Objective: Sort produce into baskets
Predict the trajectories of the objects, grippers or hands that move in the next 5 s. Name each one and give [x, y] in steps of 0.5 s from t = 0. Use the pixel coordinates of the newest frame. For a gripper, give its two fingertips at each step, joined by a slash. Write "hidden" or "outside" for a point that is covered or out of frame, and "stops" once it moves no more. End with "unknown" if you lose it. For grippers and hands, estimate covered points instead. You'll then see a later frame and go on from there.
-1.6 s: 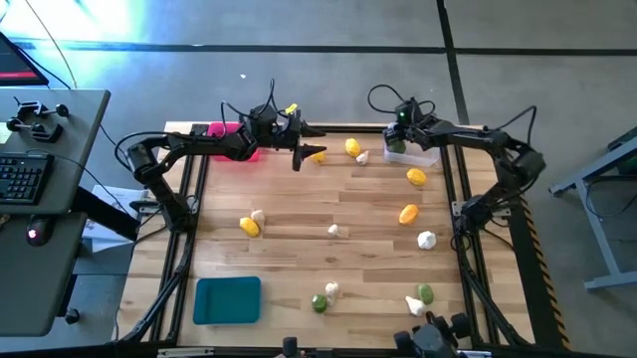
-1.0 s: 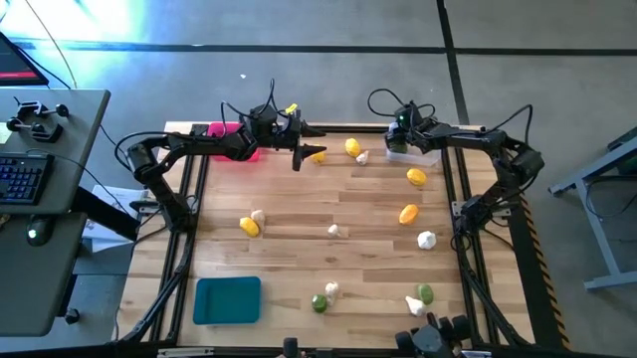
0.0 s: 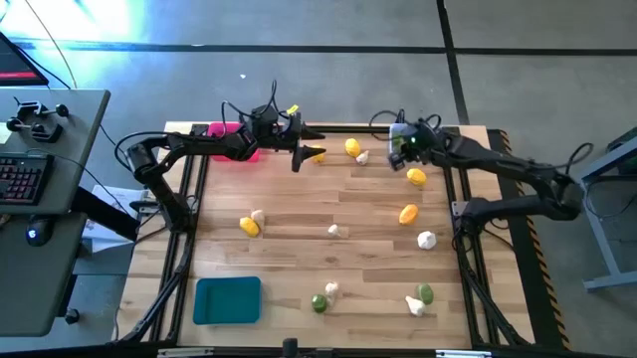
robot's left gripper: [326, 138]/[326, 150] [326, 143]/[326, 152] [330, 158]/[330, 158] [334, 168]/[334, 169] [335, 177]/[335, 178] [337, 180]/[337, 180] [338, 174]/[338, 174] [339, 166]/[339, 166] stops
robot's right gripper: [403, 147]/[404, 146] [392, 204]/[392, 204] [405, 266]/[405, 266] [416, 296]/[425, 295] [419, 290]/[438, 288] [415, 292]/[431, 289] [415, 282]/[421, 280] [405, 234]/[411, 232] [414, 173]/[420, 170] [418, 140]/[421, 135] [417, 142]/[419, 137]

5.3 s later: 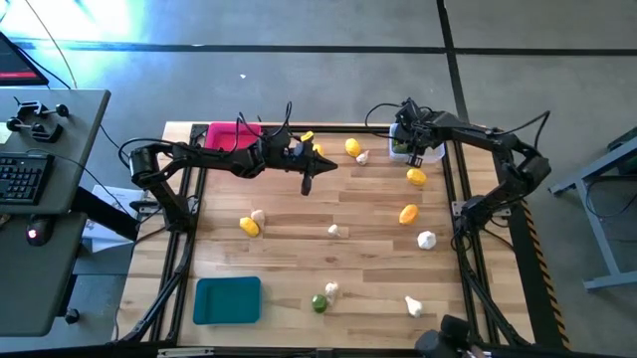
robot's left gripper: [338, 167]/[338, 167] [337, 168]/[337, 168] [336, 174]/[336, 174] [337, 182]/[337, 182] [334, 190]/[334, 190] [327, 219]/[327, 219] [323, 235]/[323, 235] [321, 246]/[320, 248] [313, 268]/[309, 278] [317, 284]/[315, 298] [324, 289]/[325, 305]
robot's right gripper: [414, 147]/[416, 141] [413, 151]/[416, 141] [407, 142]/[408, 139] [378, 136]/[378, 136] [368, 159]/[368, 159] [364, 174]/[364, 174] [361, 175]/[361, 175] [358, 177]/[358, 177] [359, 183]/[359, 183] [363, 196]/[363, 196] [362, 202]/[362, 202]

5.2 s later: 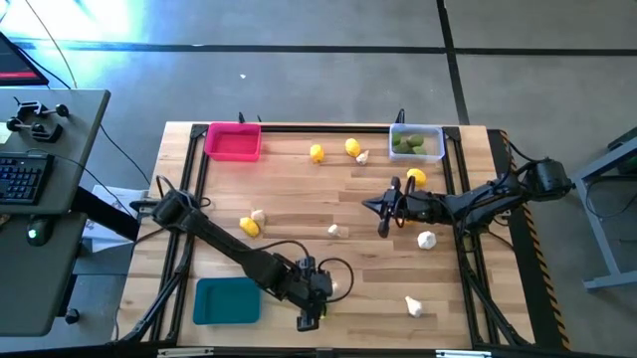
white garlic bulb: [331, 291] [331, 291] [331, 291] [331, 290] [331, 289] [337, 293] [345, 309] stops
robot's left gripper: [322, 288]/[324, 309] [317, 288]/[321, 309] [319, 290]/[323, 310] [317, 292]/[319, 310] [315, 291]/[316, 303] [328, 264]/[327, 275] [331, 250]/[330, 257] [324, 247]/[317, 260] [330, 245]/[317, 254] [335, 238]/[321, 247] [337, 241]/[323, 248]

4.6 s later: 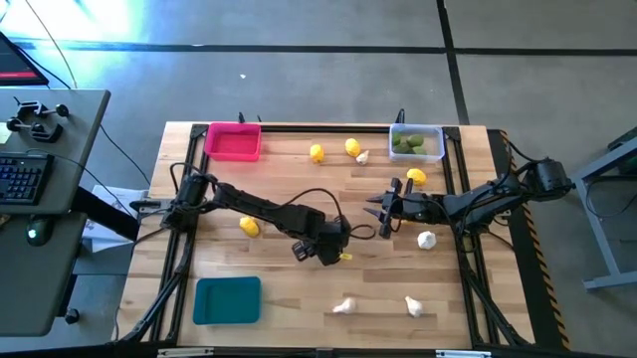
green lime: hidden hidden [338, 259] [343, 247] [355, 192] [375, 150] [381, 143] [390, 149] [401, 151] [403, 151] [404, 146]
robot's left gripper: [338, 239]/[324, 248] [336, 241]/[323, 249] [331, 248]/[325, 254] [342, 246]/[339, 252] [354, 177]/[353, 184] [374, 141]/[374, 148] [381, 138]/[382, 144] [386, 149]/[386, 156] [391, 155]/[391, 162] [393, 159]/[392, 166] [392, 155]/[392, 169]
robot's right gripper: [364, 209]/[366, 201] [364, 210]/[366, 203] [364, 211]/[365, 204] [361, 215]/[362, 208] [380, 178]/[384, 172] [406, 156]/[406, 156] [402, 152]/[402, 152] [393, 154]/[400, 152] [390, 162]/[398, 161] stops

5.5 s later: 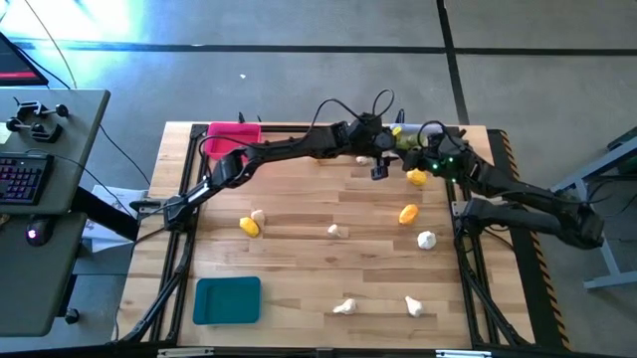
robot's left gripper: [398, 145]/[399, 159] [407, 142]/[410, 155] [407, 143]/[410, 157] [404, 148]/[408, 163] [401, 149]/[404, 162] [406, 167]/[407, 169] [398, 166]/[398, 166] [371, 164]/[371, 164] [338, 164]/[338, 164] [314, 163]/[314, 163] [311, 173]/[311, 173]
robot's right gripper: [397, 149]/[403, 148] [406, 145]/[412, 144] [407, 147]/[413, 147] [406, 149]/[412, 149] [411, 147]/[418, 148] [428, 145]/[436, 146] [429, 144]/[437, 146] [426, 146]/[437, 151] [425, 145]/[437, 149] [427, 149]/[428, 149] [404, 147]/[404, 147]

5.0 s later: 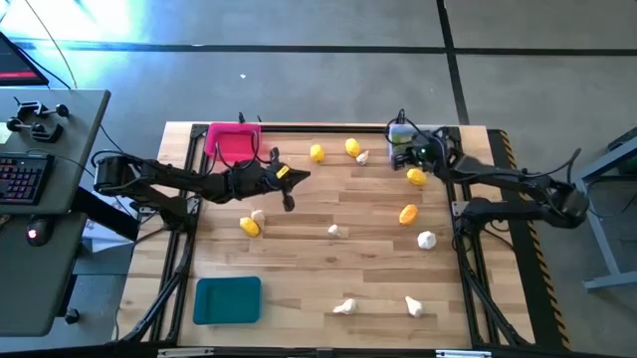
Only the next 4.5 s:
yellow lemon: [352, 147] [352, 147] [352, 147] [352, 147] [352, 147] [352, 147] [353, 146] [355, 145] [341, 150] [327, 154]
robot's left gripper: [311, 173]/[311, 173] [310, 171]/[310, 171] [313, 173]/[313, 173] [314, 174]/[314, 174] [312, 171]/[312, 171] [308, 162]/[308, 162] [306, 158]/[306, 158] [305, 156]/[305, 156] [303, 152]/[303, 152] [300, 158]/[301, 160]
robot's right gripper: [404, 147]/[404, 147] [386, 156]/[386, 156] [383, 160]/[383, 159] [370, 167]/[376, 162] [347, 164]/[358, 154] [348, 148]/[362, 139] [350, 150]/[364, 142] [352, 151]/[364, 145] [355, 148]/[358, 146] [331, 162]/[333, 158]

